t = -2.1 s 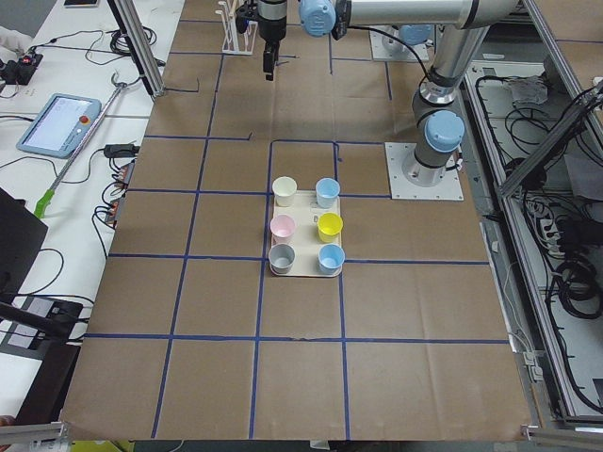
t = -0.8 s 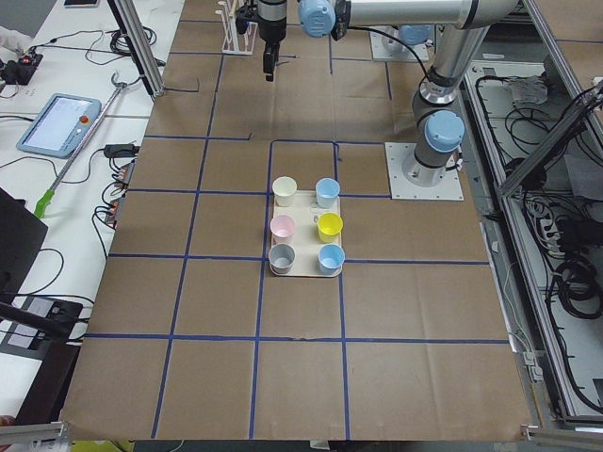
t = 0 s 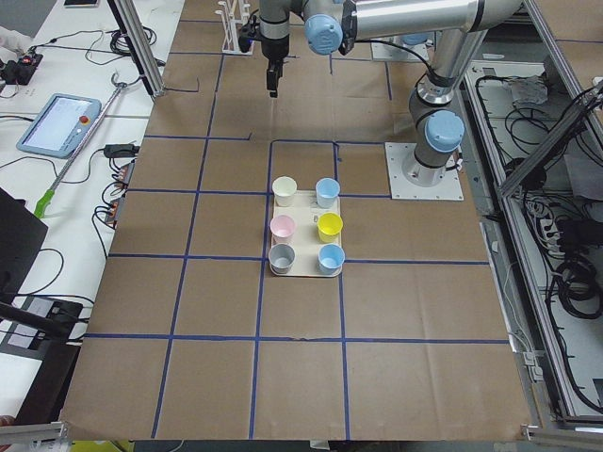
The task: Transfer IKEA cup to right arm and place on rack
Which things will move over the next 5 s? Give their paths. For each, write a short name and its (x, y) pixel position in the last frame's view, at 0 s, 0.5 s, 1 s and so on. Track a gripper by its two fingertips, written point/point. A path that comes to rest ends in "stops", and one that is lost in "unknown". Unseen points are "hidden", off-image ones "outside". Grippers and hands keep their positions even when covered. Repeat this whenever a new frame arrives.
cream white cup: (285, 191) (285, 191) (285, 191) (285, 191) (285, 192) (285, 192) (285, 193) (285, 194) (280, 185) (265, 160) (250, 133)
robot's left gripper: (274, 98)/(279, 79) (276, 123)/(281, 103) (277, 146)/(283, 124) (277, 165)/(283, 144) (280, 179)/(284, 158) (289, 190)/(291, 168) (291, 194)/(293, 173) (291, 190)/(292, 179) (285, 181)/(285, 181) (268, 161)/(269, 161) (254, 120)/(255, 120)

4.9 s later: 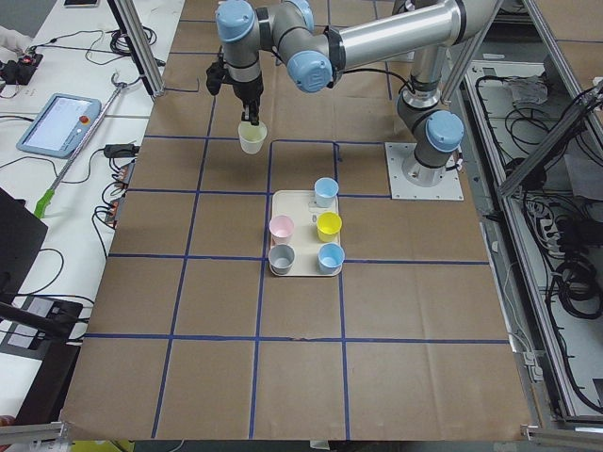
cream white cup: (252, 137) (237, 101) (222, 65) (227, 44) (238, 33) (247, 30) (254, 27) stops
robot's left gripper: (256, 125)/(256, 124) (240, 85)/(241, 85) (226, 54)/(227, 54) (237, 42)/(237, 41) (254, 30)/(254, 30) (265, 30)/(265, 29) (268, 28)/(268, 28) stops
robot's right gripper: outside outside outside outside outside/(266, 7) (252, 1)/(266, 20) (253, 8)/(268, 26) (254, 11)/(269, 29) (254, 15)/(269, 32) (249, 18)/(265, 35) (248, 19)/(263, 36)

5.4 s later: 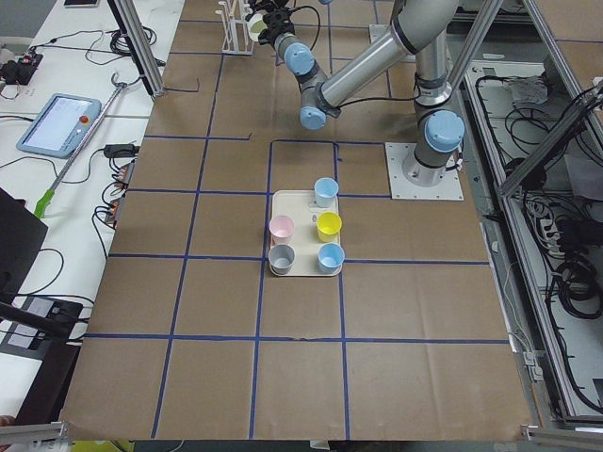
cream white cup: (257, 26) (257, 26) (257, 25) (256, 22) (247, 11) (243, 5) hidden hidden hidden hidden (220, 7)
robot's left gripper: (269, 26)/(270, 26) (269, 26)/(270, 26) (262, 28)/(275, 23) (257, 32)/(280, 21) (251, 46)/(272, 33) (219, 66)/(235, 47) (218, 94)/(226, 74) (252, 95)/(257, 77) (278, 85)/(282, 66) (293, 100)/(295, 80) (323, 142)/(324, 119)
robot's right gripper: (248, 22)/(261, 36) (249, 23)/(261, 36) (249, 23)/(260, 36) (248, 23)/(260, 35) (239, 8)/(250, 22) outside/(235, 5) outside outside outside (211, 2)/outside (213, 6)/outside

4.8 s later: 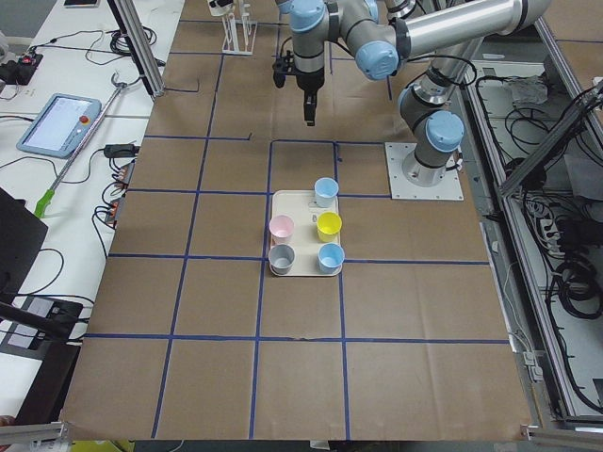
cream white cup: (220, 5) (220, 11) (221, 18) stops
light blue cup: (326, 192) (326, 192) (326, 192) (326, 192) (326, 193) (325, 193) (322, 192) (320, 191) (288, 160) (251, 122) (214, 84)
robot's left gripper: (311, 125)/(313, 104) (332, 159)/(333, 136) (330, 175)/(331, 152) (324, 188)/(325, 166) (327, 189)/(328, 168) (327, 190)/(327, 170) (327, 184)/(327, 180) (321, 180)/(321, 180) (294, 154)/(294, 153) (242, 120)/(243, 120) (217, 76)/(217, 75)
robot's right gripper: (212, 5)/outside (213, 7)/outside (213, 7)/outside (212, 2)/outside outside outside outside outside outside/(248, 3) stops

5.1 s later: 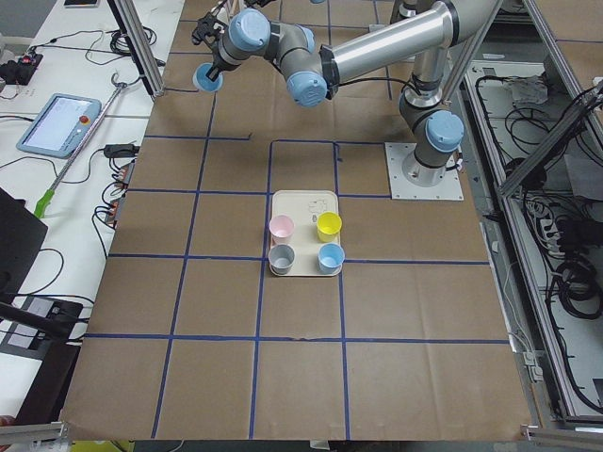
light blue cup: (207, 77) (221, 59) (235, 40) (248, 22) (251, 18) stops
robot's left gripper: (215, 70)/(216, 69) (229, 38)/(230, 38) (252, 29)/(253, 28) (261, 21)/(261, 21) (263, 19)/(263, 18) (264, 18)/(265, 17) (264, 17)/(265, 17) (264, 17)/(265, 17) (264, 17)/(265, 17) (264, 17)/(265, 17) (258, 19)/(272, 13)
robot's right gripper: outside/(247, 6) outside/(247, 6) outside/(246, 15) outside/(246, 19) outside/(247, 21) (236, 0)/(248, 22) (239, 4)/(250, 25) (241, 7)/(252, 28) (241, 9)/(251, 28) stops

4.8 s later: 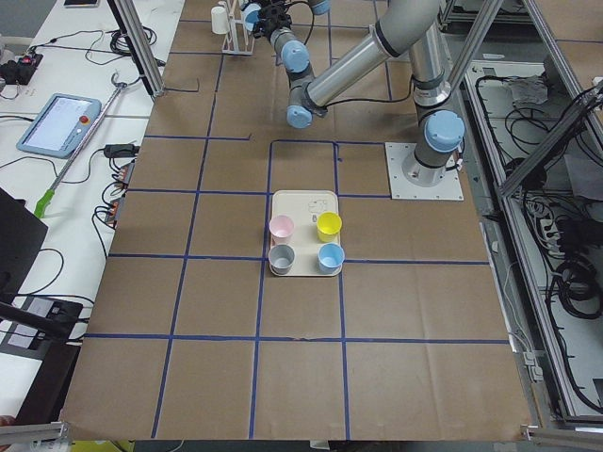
light blue cup: (252, 17) (248, 11) (245, 4) (243, 1) hidden hidden hidden hidden hidden hidden (224, 4)
robot's left gripper: (261, 17)/(268, 15) (254, 21)/(276, 11) (250, 34)/(273, 22) (235, 54)/(256, 39) (219, 107)/(230, 85) (229, 127)/(234, 108) (249, 101)/(253, 82) (276, 87)/(281, 68) (280, 82)/(284, 64) stops
robot's right gripper: (241, 12)/(249, 26) (241, 12)/(249, 26) (235, 1)/(242, 15) outside outside outside outside outside outside outside outside

